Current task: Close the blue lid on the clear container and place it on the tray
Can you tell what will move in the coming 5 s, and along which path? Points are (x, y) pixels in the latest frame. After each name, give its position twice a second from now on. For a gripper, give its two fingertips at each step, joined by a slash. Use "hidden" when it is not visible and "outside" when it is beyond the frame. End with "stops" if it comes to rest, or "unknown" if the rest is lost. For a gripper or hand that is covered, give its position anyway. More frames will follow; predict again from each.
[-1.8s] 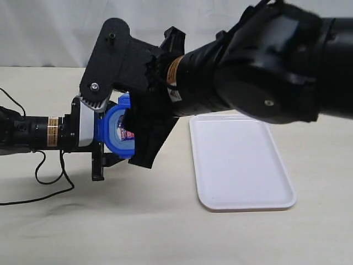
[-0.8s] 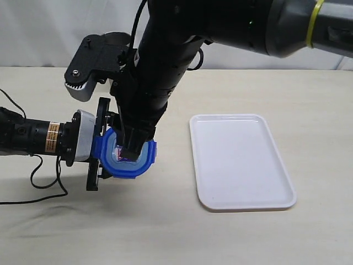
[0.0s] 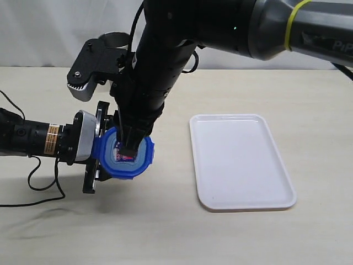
clear container with blue lid: (127, 155) (129, 161) (131, 157) (132, 140) (131, 133) (129, 131) (125, 131) (128, 124) (137, 127) (141, 133) (140, 133)
robot's left gripper: (145, 135)/(140, 170) (148, 139)/(141, 175) (147, 133)/(143, 172) (146, 117)/(151, 147) (144, 119)/(149, 148) (142, 118)/(149, 146) (138, 112)/(146, 138) (140, 114)/(145, 144) (148, 113)/(158, 138) (152, 117)/(161, 143) (152, 117)/(161, 143)
robot's right gripper: (122, 149)/(127, 129) (126, 156)/(129, 143) (128, 141)/(132, 127) (134, 84)/(139, 78) (163, 107)/(165, 105) (166, 96)/(172, 91) (131, 96)/(151, 89) (136, 107)/(154, 100) (138, 61)/(154, 54) (139, 105)/(142, 104) (138, 105)/(140, 104)

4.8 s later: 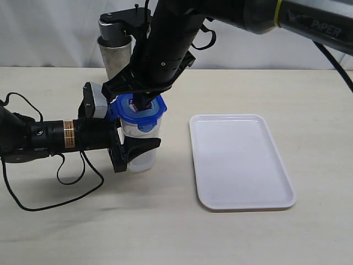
clear container with blue lid: (141, 133) (138, 133) (137, 132) (136, 132) (133, 128) (136, 132) (141, 135) (140, 136) (138, 138) (133, 144) (127, 149)
robot's left gripper: (152, 117)/(161, 143) (149, 113)/(160, 143) (139, 112)/(149, 140) (141, 117)/(149, 143) (141, 112)/(145, 144) (139, 118)/(142, 149) (144, 124)/(149, 154) (144, 124)/(149, 154) (142, 125)/(147, 154) (140, 133)/(143, 163) (133, 140)/(138, 168)
robot's right gripper: (138, 105)/(140, 104) (137, 106)/(139, 105) (137, 107)/(139, 105) (137, 107)/(139, 106) (153, 102)/(160, 97) (172, 104)/(175, 102) (157, 96)/(176, 87) (129, 108)/(149, 101) (133, 114)/(147, 106) (138, 123)/(149, 117) (143, 122)/(153, 118)

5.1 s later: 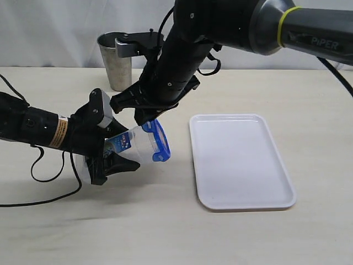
clear container with blue lid: (126, 150) (126, 151) (122, 153) (118, 156) (120, 155) (122, 154) (154, 127) (186, 101) (230, 87) (223, 87) (242, 94)
robot's left gripper: (133, 140)/(138, 168) (133, 140)/(138, 168) (129, 141)/(133, 169) (127, 140)/(131, 168) (126, 139)/(132, 167) (131, 140)/(135, 168) (154, 116)/(157, 148) (172, 98)/(180, 130) (229, 67)/(237, 106) (234, 71)/(215, 101) (258, 90)/(229, 110)
robot's right gripper: (138, 121)/(148, 117) (141, 125)/(158, 118) (144, 140)/(154, 135) (141, 143)/(151, 138) (143, 143)/(150, 138) (132, 114)/(153, 103) (220, 89)/(222, 88) (236, 52)/(238, 52) outside outside outside

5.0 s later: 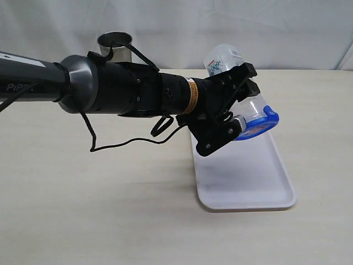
clear container with blue lid: (242, 94) (249, 102) (256, 109) (260, 117) (256, 131) (259, 136) stops
robot's left gripper: (258, 90)/(229, 110) (262, 93)/(232, 113) (257, 72)/(263, 111) (252, 100)/(272, 121) (250, 116)/(267, 138) (253, 120)/(269, 144) (253, 118)/(273, 150) (244, 117)/(260, 150) (228, 117)/(239, 149) (211, 125)/(211, 125) (152, 40)/(152, 40)

